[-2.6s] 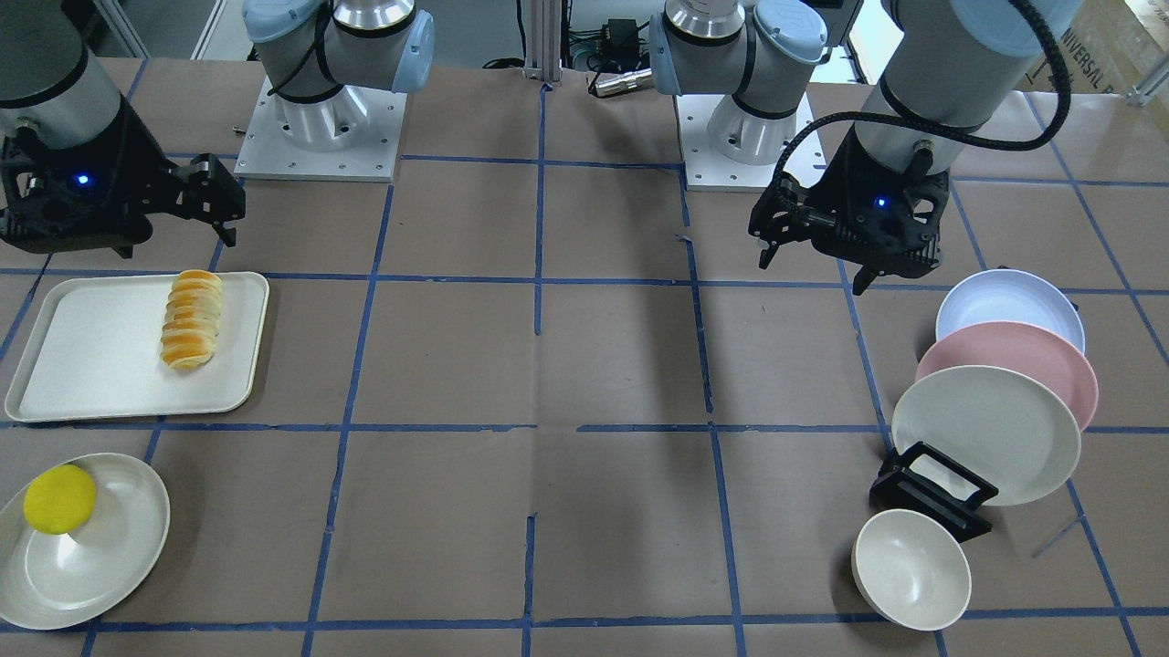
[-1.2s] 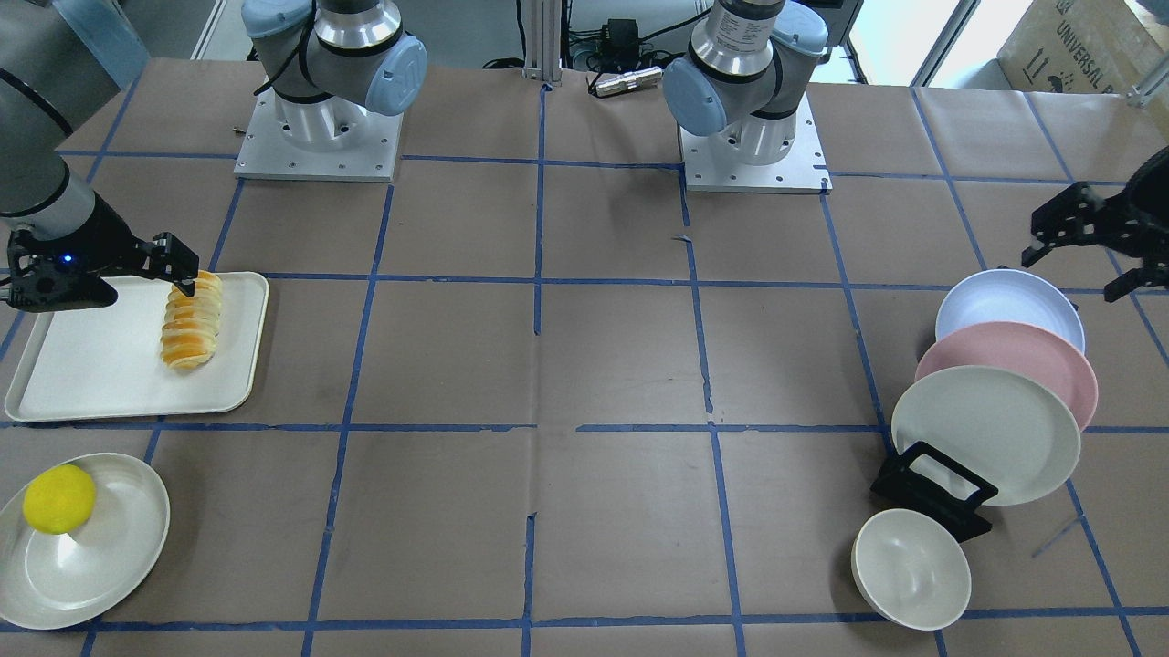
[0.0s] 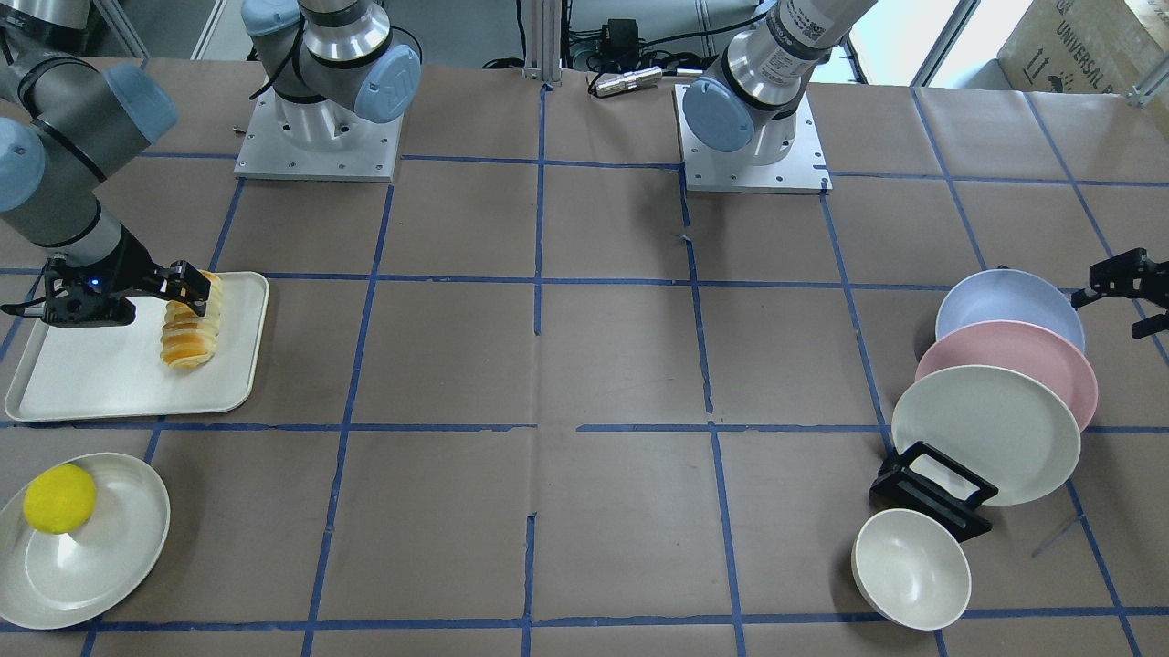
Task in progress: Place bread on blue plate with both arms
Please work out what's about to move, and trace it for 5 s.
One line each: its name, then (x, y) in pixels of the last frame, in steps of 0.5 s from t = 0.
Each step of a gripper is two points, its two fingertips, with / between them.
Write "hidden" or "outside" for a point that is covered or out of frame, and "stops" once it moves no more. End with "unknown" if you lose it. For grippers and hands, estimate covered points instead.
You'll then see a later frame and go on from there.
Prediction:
striped bread roll: (190, 318) (190, 318) (191, 321) (171, 323) (133, 323) (95, 323) (97, 313) (110, 300) (122, 287) (166, 291) (218, 300)
blue plate: (1010, 325) (1010, 325) (1010, 325) (1015, 318) (1024, 304) (1034, 291) (983, 280) (917, 269) (852, 258) (747, 288) (631, 329)
robot's left gripper: (1131, 330)/(1076, 303) (1113, 365)/(1061, 339) (1089, 369)/(1042, 344) (1084, 367)/(1048, 349) (1072, 360)/(1070, 359) (1101, 331)/(1099, 330) (1114, 266)/(1111, 265) (1088, 227)/(1086, 226) (956, 275)/(953, 273) (784, 318)/(782, 318) (696, 340)/(693, 339)
robot's right gripper: (203, 312)/(137, 315) (224, 306)/(162, 310) (228, 309)/(175, 312) (208, 312)/(194, 313) (175, 313)/(166, 314) (125, 309)/(114, 309) (79, 284)/(64, 284) (51, 267)/(35, 266) (136, 251)/(120, 249) (229, 260)/(214, 259) (252, 274)/(238, 274)

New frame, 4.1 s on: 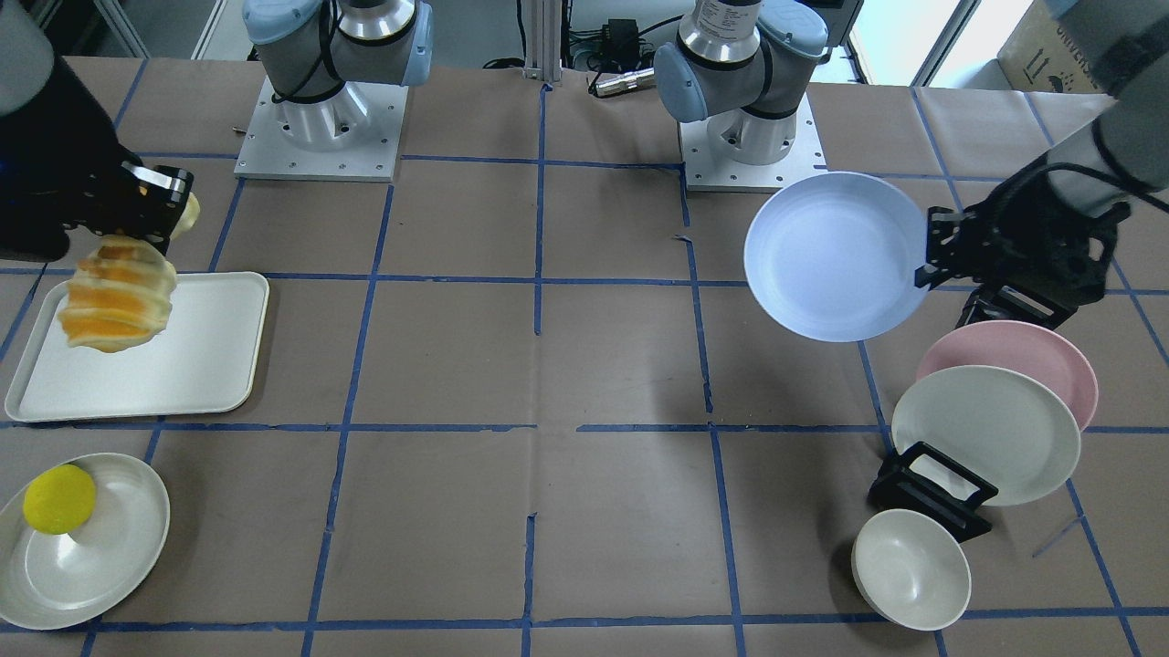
striped bread roll: (124, 285) (177, 293) (226, 301) (248, 302) (274, 306) (300, 311) (322, 313) (330, 312) (375, 314) (488, 325) (512, 344)
blue plate: (838, 256) (723, 296) (612, 335) (565, 346) (547, 355) (529, 364) (517, 372) (522, 380) stops
robot's left gripper: (917, 284)/(915, 283) (755, 325)/(753, 325) (686, 338)/(684, 338) (629, 350)/(627, 350) (600, 364)/(598, 364) (596, 365)/(594, 365) (589, 367)/(587, 367) (606, 374)/(571, 374) (650, 394)/(583, 376) (744, 379)/(670, 359) (804, 371)/(727, 353)
robot's right gripper: (162, 248)/(146, 247) (239, 266)/(225, 266) (257, 274)/(243, 273) (268, 276)/(255, 276) (266, 284)/(252, 283) (300, 282)/(287, 282) (340, 285)/(326, 285) (342, 285)/(328, 286) (382, 278)/(370, 278) (488, 299)/(477, 301) (506, 329)/(497, 332)

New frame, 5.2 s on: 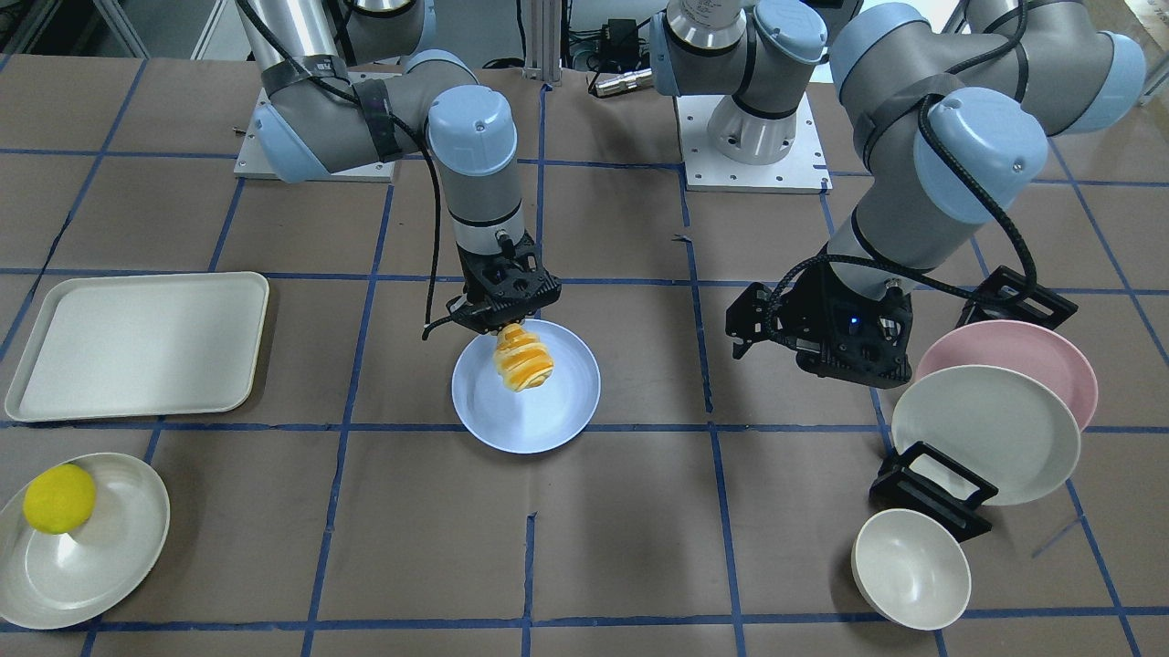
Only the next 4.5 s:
striped bread roll: (521, 352) (524, 359) (527, 366) (532, 370) (542, 369) stops
robot's left gripper: (814, 370)/(738, 353) (820, 370)/(744, 354) (820, 370)/(744, 354) (819, 370)/(744, 354) (820, 368)/(744, 351) (848, 365)/(769, 353) (849, 365)/(769, 353) (832, 367)/(754, 355) stops
robot's right gripper: (513, 338)/(505, 341) (529, 357)/(522, 360) (537, 356)/(520, 365) (553, 337)/(497, 367) (547, 333)/(487, 364) (463, 309)/(385, 337) (286, 303)/(190, 319) (189, 261)/(81, 269) (188, 222)/(78, 228) (218, 186)/(109, 186)

